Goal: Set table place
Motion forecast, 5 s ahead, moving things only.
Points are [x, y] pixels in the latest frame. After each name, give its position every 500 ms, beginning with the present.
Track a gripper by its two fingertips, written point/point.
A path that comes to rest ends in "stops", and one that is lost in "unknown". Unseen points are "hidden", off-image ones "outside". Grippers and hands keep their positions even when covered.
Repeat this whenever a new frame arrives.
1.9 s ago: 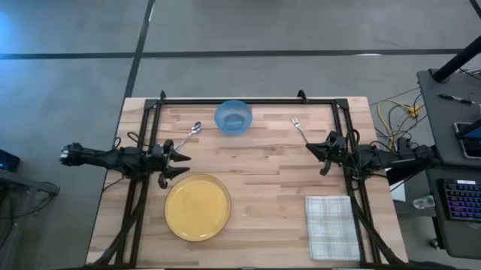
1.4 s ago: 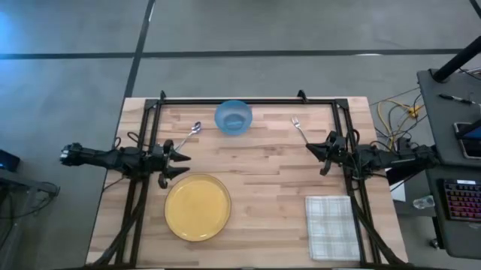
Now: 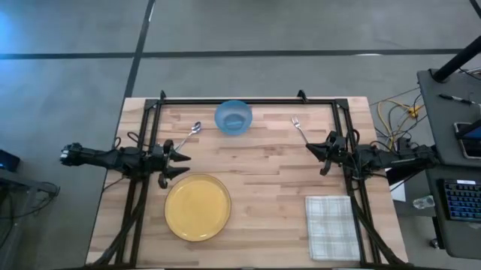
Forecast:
robot's left gripper: [191, 160]/[190, 169] [191, 160]/[190, 169] [191, 160]/[190, 169] [188, 156]/[186, 163] [172, 138]/[168, 145] [166, 135]/[161, 142] [164, 130]/[159, 137] [180, 135]/[179, 137] [189, 150]/[189, 150] [189, 168]/[189, 168] [174, 178]/[174, 178]
robot's right gripper: [306, 145]/[306, 145] [306, 145]/[306, 145] [307, 150]/[307, 150] [311, 131]/[311, 131] [311, 129]/[311, 129] [312, 129]/[312, 129] [313, 127]/[313, 127] [314, 123]/[314, 123] [301, 127]/[301, 127] [283, 141]/[283, 141] [271, 149]/[271, 149]

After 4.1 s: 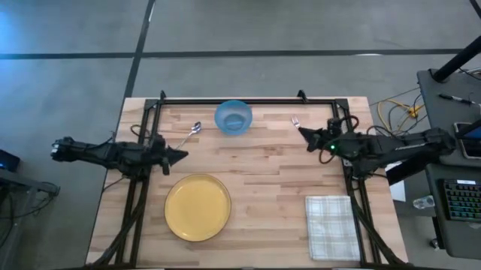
yellow plate: [198, 208] [198, 208] [198, 208] [199, 208] [205, 213] [214, 220] [215, 220] [217, 219] [222, 217] [229, 215] [239, 213]
robot's left gripper: [189, 155]/[189, 155] [187, 168]/[187, 168] [174, 178]/[174, 178] [171, 183]/[171, 183] [181, 190]/[181, 190] [196, 189]/[196, 189] [181, 197]/[181, 197] [170, 230]/[170, 230] [178, 237]/[178, 237] [201, 229]/[201, 229] [210, 217]/[210, 217]
robot's right gripper: [298, 129]/[298, 129] [280, 144]/[280, 144] [269, 150]/[269, 150] [258, 155]/[258, 155] [252, 159]/[252, 159] [258, 161]/[258, 161] [263, 164]/[263, 164] [264, 164]/[264, 164] [264, 162]/[264, 162] [264, 163]/[264, 163] [270, 167]/[270, 167]

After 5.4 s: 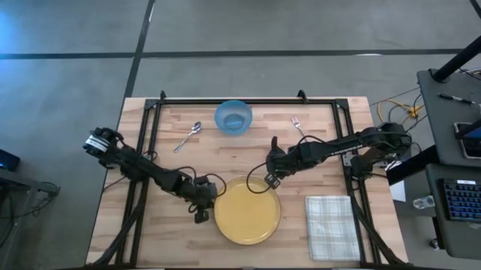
robot's left gripper: [216, 207]/[216, 207] [212, 205]/[212, 205] [197, 187]/[197, 187] [196, 179]/[196, 179] [197, 176]/[197, 176] [203, 167]/[203, 167] [203, 168]/[203, 168] [203, 170]/[203, 170] stops
robot's right gripper: [275, 171]/[275, 171] [289, 180]/[289, 180] [271, 158]/[271, 158] [268, 148]/[268, 148] [267, 142]/[269, 140] [253, 131]/[256, 127] [243, 133]/[243, 127] [239, 137]/[238, 131] [236, 136]/[236, 130] [234, 129]/[234, 123] [235, 131]/[235, 125]

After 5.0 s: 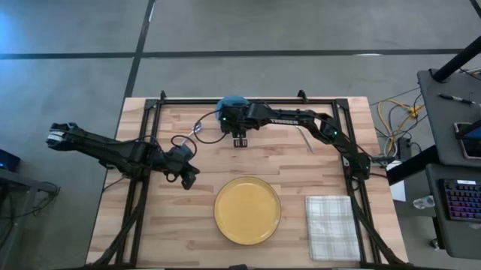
translucent blue bowl: [233, 113] [235, 112] [240, 119] [247, 158] [252, 190] [250, 205] stops
robot's left gripper: [200, 171]/[200, 171] [200, 171]/[200, 171] [199, 171]/[199, 171] [198, 179]/[198, 179] [202, 191]/[202, 191] [199, 206]/[199, 206] [200, 208]/[200, 208] [199, 206]/[199, 206] [198, 171]/[198, 172] [184, 143]/[188, 146] [185, 134]/[188, 137]
robot's right gripper: [235, 131]/[235, 125] [237, 128]/[237, 126] [238, 137]/[238, 136] [246, 182]/[246, 182] [252, 215]/[252, 215] [248, 230]/[248, 230] [248, 231]/[247, 229] [245, 233]/[245, 228] [247, 199]/[249, 190] [253, 187]/[259, 175] [262, 161]/[270, 150]

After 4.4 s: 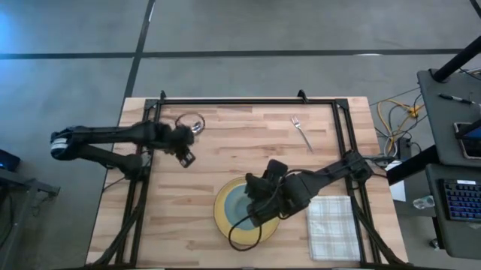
metal spoon: [189, 137] [189, 137] [189, 137] [189, 137] [196, 156] [204, 175] [215, 193] [226, 212] [228, 213] [229, 211] [232, 210]
robot's left gripper: [185, 147]/[188, 150] [183, 134]/[187, 137] [187, 137]/[190, 140] [189, 137]/[190, 138] [190, 140]/[190, 140] [203, 175]/[203, 175] [221, 207]/[221, 207] [230, 214]/[230, 214] [229, 213]/[229, 213] stops
robot's right gripper: [254, 191]/[259, 178] [258, 164]/[266, 153] [276, 160]/[285, 151] [274, 163]/[283, 155] [273, 166]/[282, 158] [260, 161]/[270, 156] [262, 180]/[272, 174] [267, 207]/[276, 203] [271, 208]/[274, 206] stops

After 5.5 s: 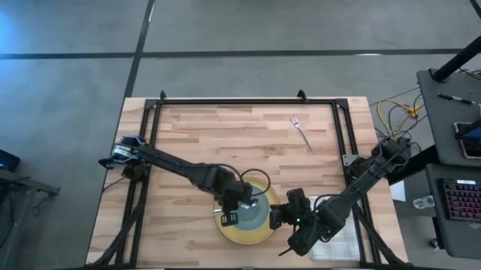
metal fork: [302, 133] [302, 133] [302, 133] [302, 133] [302, 133] [302, 133] [302, 133] [302, 133] [302, 133] [302, 139] [301, 154]
robot's left gripper: [236, 209]/[236, 209] [234, 206]/[234, 206] [238, 206]/[238, 208] [237, 206]/[237, 208] [238, 201]/[238, 203] [235, 188]/[235, 190] [232, 170]/[232, 172] [249, 152]/[249, 154] [249, 145]/[250, 147] [249, 144]/[249, 145] [243, 148]/[244, 149]
robot's right gripper: [270, 206]/[271, 206] [271, 206]/[271, 206] [271, 206]/[271, 206] [272, 204]/[272, 204] [293, 187]/[293, 187] [301, 155]/[305, 153] [306, 142]/[312, 139] [302, 135]/[307, 132] [299, 133]/[303, 130] [301, 134]/[301, 134] [300, 153]/[300, 153]

